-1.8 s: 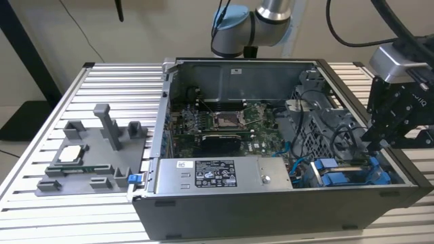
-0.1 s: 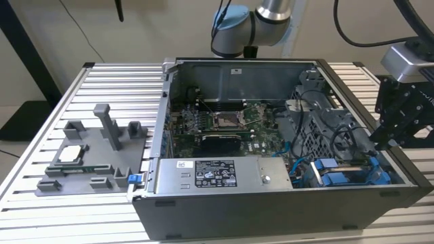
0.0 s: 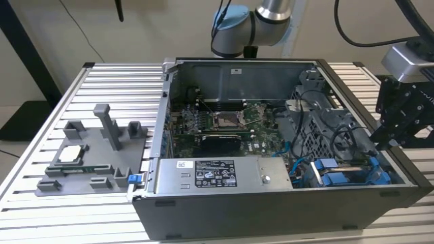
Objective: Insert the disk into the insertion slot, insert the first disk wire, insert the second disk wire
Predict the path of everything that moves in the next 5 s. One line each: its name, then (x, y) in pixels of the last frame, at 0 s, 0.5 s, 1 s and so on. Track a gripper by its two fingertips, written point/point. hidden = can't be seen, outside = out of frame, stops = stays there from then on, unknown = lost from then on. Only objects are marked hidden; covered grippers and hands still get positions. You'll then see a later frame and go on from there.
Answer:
gripper: (369, 120)/(399, 163) (371, 120)/(401, 163) (371, 119)/(401, 162) (370, 117)/(399, 159) (371, 114)/(399, 155) (371, 113)/(399, 154) (370, 116)/(396, 156) (376, 138)/(376, 138) (377, 138)/(377, 138) (377, 135)/(377, 135) (369, 133)/(369, 133)

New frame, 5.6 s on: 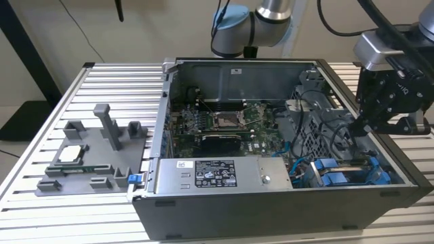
gripper: (357, 132)/(357, 132) (353, 135)/(353, 135) (353, 135)/(353, 135) (352, 135)/(352, 135) (350, 137)/(350, 137) (350, 140)/(350, 140) (351, 144)/(351, 144) (351, 147)/(351, 147) stops

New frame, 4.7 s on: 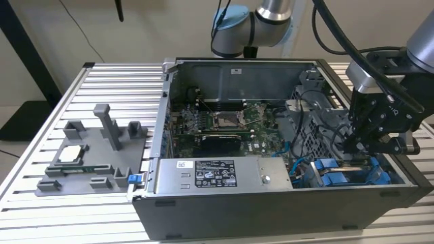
gripper: (349, 149)/(349, 149) (349, 150)/(349, 150) (349, 150)/(349, 150) (348, 151)/(348, 151) (349, 152)/(349, 152) (350, 154)/(350, 154) (350, 156)/(350, 156) (350, 157)/(350, 157) (349, 159)/(349, 159) (346, 136)/(371, 180) (347, 136)/(372, 180)

